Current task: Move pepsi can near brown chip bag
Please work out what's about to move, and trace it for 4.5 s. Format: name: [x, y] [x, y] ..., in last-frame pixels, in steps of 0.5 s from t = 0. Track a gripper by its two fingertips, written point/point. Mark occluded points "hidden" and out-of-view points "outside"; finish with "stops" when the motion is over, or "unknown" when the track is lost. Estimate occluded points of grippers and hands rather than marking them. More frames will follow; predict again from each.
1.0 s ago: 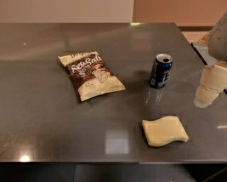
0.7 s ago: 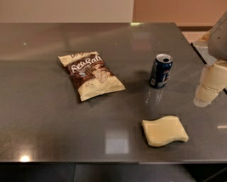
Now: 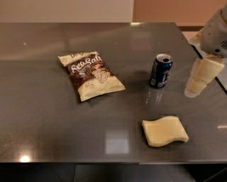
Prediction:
blue pepsi can: [161, 71] [161, 71] [161, 71] [161, 71] [161, 71] [159, 71] [150, 70] [139, 73] [133, 76] [132, 77]
robot gripper: [190, 95]/[189, 42] [178, 86]/[181, 42] [170, 81]/[175, 43] [164, 78]/[169, 46] [160, 75]/[164, 52] [157, 71]/[159, 56] [148, 69]/[149, 56] [137, 72]/[138, 58] [131, 75]/[131, 61] [130, 76]/[130, 62]

